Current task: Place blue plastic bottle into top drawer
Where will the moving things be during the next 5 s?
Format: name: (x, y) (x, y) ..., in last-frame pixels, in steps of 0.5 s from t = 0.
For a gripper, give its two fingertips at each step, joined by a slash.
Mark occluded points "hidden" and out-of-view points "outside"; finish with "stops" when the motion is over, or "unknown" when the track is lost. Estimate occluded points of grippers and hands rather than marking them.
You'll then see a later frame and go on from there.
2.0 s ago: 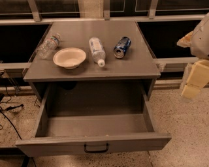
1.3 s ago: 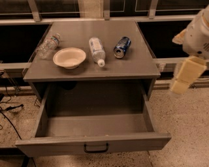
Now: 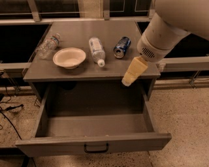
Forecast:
robot gripper: (125, 84)/(144, 40) (124, 83)/(144, 40) (120, 81)/(139, 39) (110, 73)/(132, 38) (100, 65)/(126, 36) (93, 63)/(120, 38) (87, 62)/(115, 40) (84, 63)/(112, 43) (81, 65)/(109, 45) (81, 66)/(108, 46) (80, 67)/(107, 48)

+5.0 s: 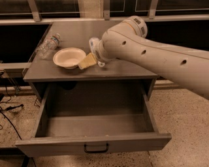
blue-labelled plastic bottle with white cap: (97, 51) (96, 51) (95, 51) (95, 51) (94, 51) (91, 50) (93, 50) (94, 48) (97, 42) (102, 40) (104, 44)
robot gripper: (80, 67)/(107, 48) (86, 64)/(103, 53) (88, 63)/(101, 55) (88, 65)/(101, 57) (90, 66)/(101, 58) (92, 64)/(100, 58) (98, 62)/(104, 56) (98, 60)/(105, 54) (99, 53)/(106, 45) (104, 49)/(110, 40) (106, 52)/(111, 42)

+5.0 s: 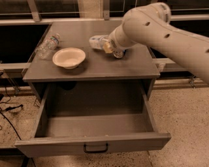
blue-labelled plastic bottle with white cap: (104, 44) (95, 49) (88, 53) stops
white paper bowl: (70, 58) (70, 58) (66, 60) stops
robot gripper: (106, 52)/(111, 42) (101, 59)/(107, 51) (97, 67)/(103, 59) (97, 68)/(103, 60) (97, 68)/(103, 60) (95, 69)/(105, 58) (86, 76)/(109, 54) (86, 74)/(108, 52) (85, 71)/(106, 49) (87, 68)/(102, 50) (87, 66)/(100, 50)

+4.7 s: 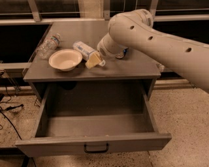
blue-labelled plastic bottle with white cap: (88, 53) (88, 53) (88, 53) (88, 53) (88, 53) (88, 53) (88, 53) (87, 51) (86, 43) (87, 36) (92, 37)
robot gripper: (88, 67)/(101, 51) (87, 66)/(100, 50) (85, 65)/(99, 49) (83, 65)/(97, 49) (86, 62)/(96, 50) (88, 61)/(95, 51) (88, 61)/(95, 51) (87, 59)/(94, 49) (87, 52)/(94, 40) (90, 45)/(96, 33) (96, 46)/(103, 33)

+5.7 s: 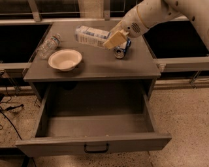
blue-labelled plastic bottle with white cap: (98, 38) (99, 40) (101, 41) (103, 49) (108, 71) (107, 73) (104, 81) (103, 91) (100, 98) (97, 104) (93, 109)
robot gripper: (105, 46)/(111, 32) (107, 48)/(113, 33) (110, 50)/(114, 34) (113, 59)/(117, 42) (119, 82)/(122, 64) (117, 83)/(121, 65) (115, 92)/(118, 73) (112, 101)/(115, 83) (110, 109)/(111, 91) (106, 113)/(107, 96) (103, 118)/(103, 101)

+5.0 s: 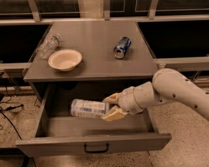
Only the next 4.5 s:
blue-labelled plastic bottle with white cap: (93, 109) (93, 110) (92, 110) (90, 111) (89, 113) (89, 115) (91, 118) stops
robot gripper: (103, 118)/(103, 101) (102, 118)/(102, 102) (100, 118)/(100, 102) (98, 118)/(98, 102) (97, 119)/(97, 104) (97, 122)/(97, 106) (99, 124)/(98, 109) stops

